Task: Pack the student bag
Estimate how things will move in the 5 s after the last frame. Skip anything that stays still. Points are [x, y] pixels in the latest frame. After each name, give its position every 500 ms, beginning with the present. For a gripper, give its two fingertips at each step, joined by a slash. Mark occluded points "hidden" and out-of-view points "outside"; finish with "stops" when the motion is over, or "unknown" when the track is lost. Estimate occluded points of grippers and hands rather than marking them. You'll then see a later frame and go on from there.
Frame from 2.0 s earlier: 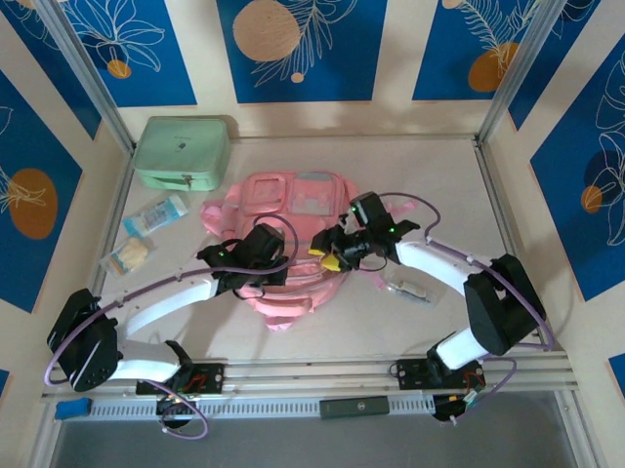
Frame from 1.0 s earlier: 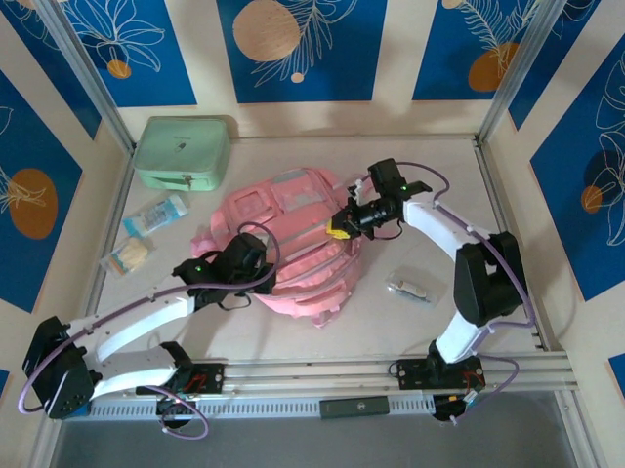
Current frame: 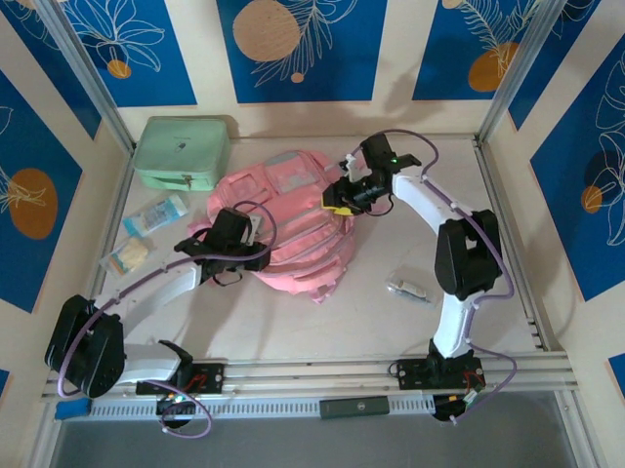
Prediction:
small clear stationery packet: [411, 291] [411, 291] [411, 291] [407, 293] [402, 296] [389, 304] [381, 311] [378, 310] [377, 305] [378, 299] [379, 277]
robot's left gripper: [257, 254]/[266, 255] [276, 277]/[292, 280] [298, 284]/[315, 285] [298, 282]/[315, 283] [285, 279]/[303, 280] [267, 279]/[297, 282] [262, 280]/[293, 283] [259, 280]/[290, 284] [260, 281]/[290, 284] [258, 256]/[292, 265] [264, 230]/[292, 251]
robot's right gripper: [324, 206]/[335, 210] [369, 234]/[393, 245] [408, 262]/[433, 287] [385, 279]/[410, 304] [390, 270]/[420, 290] [369, 283]/[400, 297] [365, 309]/[399, 314] [366, 320]/[390, 318] [367, 320]/[384, 320] [369, 308]/[384, 309] [369, 284]/[383, 287]

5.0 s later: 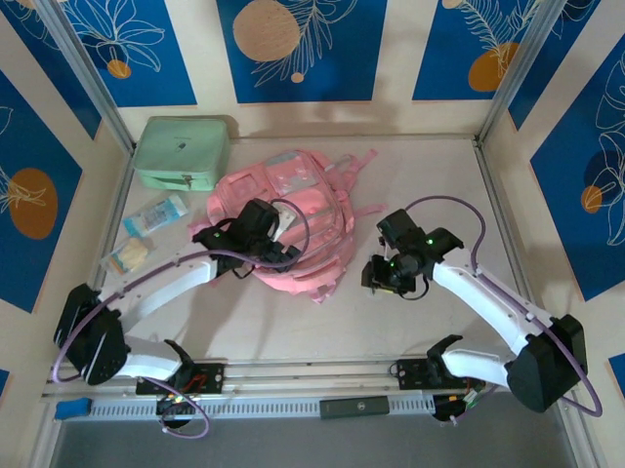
pink backpack: [281, 220] [281, 220] [281, 219] [280, 218] [284, 219] [289, 221] [293, 222] stops
small clear stationery packet: [379, 277] [367, 266] [362, 262] [358, 259] [350, 251] [334, 231] [328, 220] [323, 219] [319, 216] hidden hidden
robot's left gripper: [263, 230]/[292, 251] [279, 218]/[301, 245] [276, 212]/[295, 236] [279, 205]/[295, 224] [295, 210]/[296, 211] [313, 209]/[314, 209] [312, 207]/[314, 208] [313, 206]/[314, 206] [314, 207]/[315, 208] [315, 209]/[317, 209] [296, 224]/[311, 224]
robot's right gripper: [369, 284]/[383, 287] [360, 277]/[374, 279] [356, 274]/[369, 275] [354, 275]/[367, 275] [347, 270]/[360, 270] [330, 231]/[343, 234] [321, 223]/[337, 228] [321, 218]/[333, 224] [330, 218]/[332, 220] [322, 221]/[322, 221] [334, 233]/[344, 235]

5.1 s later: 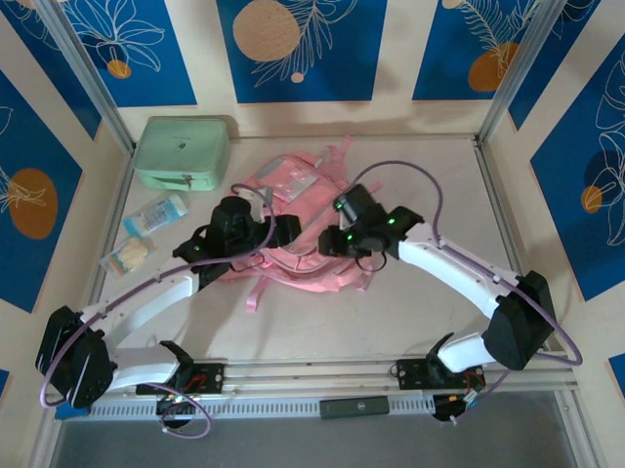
pink backpack: [295, 222] [296, 221] [295, 220] [294, 219] [294, 219] [294, 219] [293, 219] [311, 229] [314, 232] [316, 235] [317, 238]
robot's left gripper: [286, 224]/[300, 222] [271, 244]/[283, 237] [270, 247]/[281, 240] [273, 246]/[282, 238] [273, 246]/[281, 239] [269, 246]/[278, 240] [267, 245]/[276, 239] [271, 224]/[276, 220] [274, 242]/[282, 234] [281, 247]/[281, 247] [266, 241]/[266, 240]
robot's right gripper: [325, 247]/[338, 248] [302, 270]/[317, 268] [292, 265]/[303, 265] [297, 264]/[300, 263] [314, 260]/[314, 260] [320, 258]/[323, 257] [318, 262]/[318, 262] [295, 262]/[296, 262] [296, 268]/[296, 268] [296, 268]/[296, 268] [321, 267]/[321, 267]

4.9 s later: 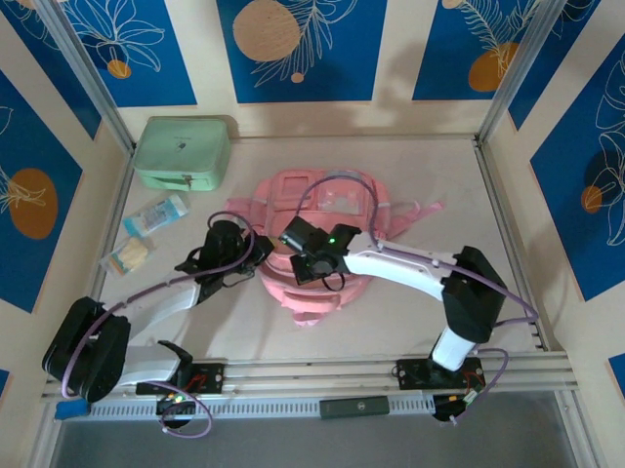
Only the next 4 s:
pink backpack: [318, 238] [312, 236] [308, 235] [307, 233] stops
robot's left gripper: [271, 244]/[272, 244] [254, 233]/[260, 228] [272, 257]/[282, 246] [282, 252]/[283, 252] [283, 241]/[283, 240] [229, 236]/[259, 224] [166, 245]/[202, 241] [186, 230]/[220, 232] [187, 223]/[220, 225]
robot's right gripper: [310, 268]/[310, 268] [336, 263]/[336, 263] [332, 265]/[332, 265] [339, 262]/[339, 262] [345, 244]/[347, 244] [379, 230]/[407, 233] [422, 231]/[455, 243] [397, 224]/[427, 225] [394, 221]/[425, 220]

